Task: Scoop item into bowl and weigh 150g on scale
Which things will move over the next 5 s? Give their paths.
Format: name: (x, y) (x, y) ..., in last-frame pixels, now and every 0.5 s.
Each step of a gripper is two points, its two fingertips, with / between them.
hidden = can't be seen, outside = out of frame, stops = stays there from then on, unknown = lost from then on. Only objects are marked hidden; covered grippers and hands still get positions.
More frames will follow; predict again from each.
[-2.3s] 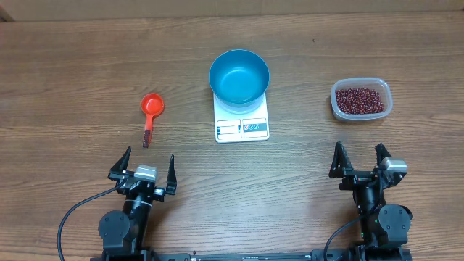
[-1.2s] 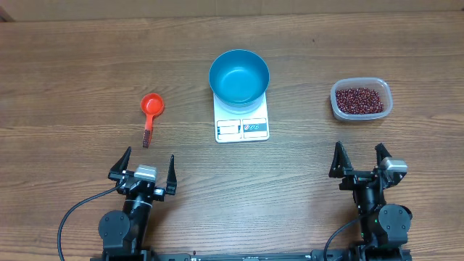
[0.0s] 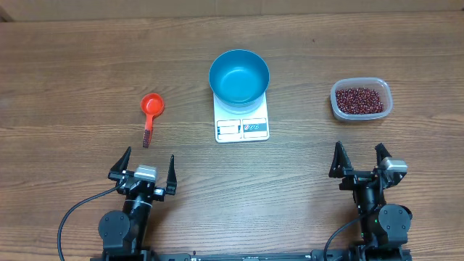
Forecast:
robot's left gripper: (132, 149)/(171, 156) (132, 149)/(171, 156) (131, 148)/(171, 156) (130, 147)/(170, 154) (128, 146)/(168, 151) (125, 146)/(166, 150) (120, 147)/(162, 151) (119, 126)/(162, 128) (127, 102)/(167, 101) (130, 106)/(167, 103) (115, 106)/(139, 103)
robot's right gripper: (340, 144)/(377, 145) (340, 144)/(377, 145) (336, 145)/(372, 144) (333, 147)/(369, 146) (334, 150)/(370, 150) (339, 153)/(377, 152) (338, 150)/(377, 147) (334, 140)/(373, 137) (334, 124)/(373, 125) (318, 119)/(352, 122) (313, 119)/(345, 123)

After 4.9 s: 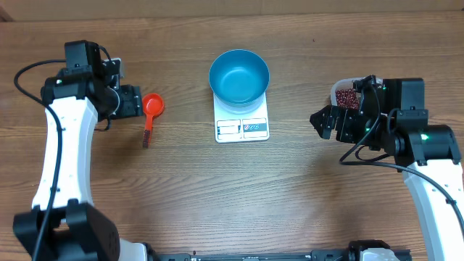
red measuring scoop: (151, 115) (151, 115) (151, 115) (156, 109) (147, 77) (184, 64) (229, 68) (242, 70) (245, 71) (246, 73) (266, 70)
robot's left gripper: (115, 109)/(141, 105) (125, 102)/(144, 101) (139, 101)/(153, 101) (149, 98)/(149, 98) (137, 72)/(137, 72) (171, 49)/(171, 49) (218, 59)/(219, 59) (224, 68)/(224, 68) (227, 74)/(227, 73) (228, 74)/(228, 74) (220, 84)/(237, 64)
robot's right gripper: (313, 119)/(345, 124) (312, 117)/(343, 122) (308, 118)/(338, 123) (309, 117)/(337, 124) (304, 109)/(330, 115) (291, 104)/(311, 105) (263, 98)/(278, 98) (256, 80)/(268, 86) (255, 75)/(262, 79) (256, 77)/(258, 78) (257, 78)/(257, 78)

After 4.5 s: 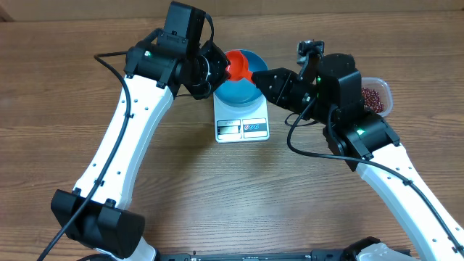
red measuring scoop: (246, 73) (266, 70) (294, 71) (347, 81) (365, 92) (363, 96) (362, 99) stops
robot's left gripper: (228, 74)/(228, 74) (220, 84)/(237, 64) (199, 65)/(221, 52) (207, 69)/(239, 67) (231, 92)/(265, 96) (240, 120)/(271, 123) (241, 138)/(268, 140) (255, 136)/(256, 136) (256, 126)/(256, 126) (250, 124)/(250, 124) (247, 125)/(247, 125)
robot's right gripper: (256, 77)/(258, 78) (257, 78)/(257, 78) (304, 74)/(304, 74) (360, 89)/(360, 89) (372, 97)/(372, 97) (369, 103)/(369, 103) stops

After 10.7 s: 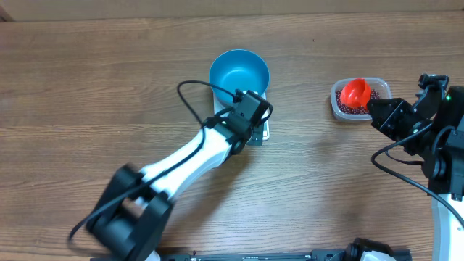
robot's left gripper: (250, 126)/(250, 126) (240, 111)/(240, 111) (224, 104)/(224, 104) (218, 104)/(218, 104) (217, 104)/(217, 104) (216, 104)/(218, 104) (216, 104)/(217, 104) (204, 104)/(228, 103) (196, 104)/(237, 103) stops

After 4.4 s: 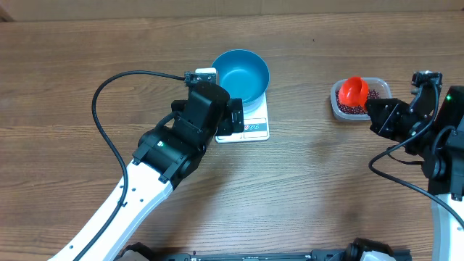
robot's left gripper: (196, 104)/(237, 103) (196, 104)/(237, 103) (196, 104)/(237, 103) (195, 107)/(235, 106) (199, 109)/(234, 127) (198, 113)/(231, 131) (203, 121)/(232, 141) stops

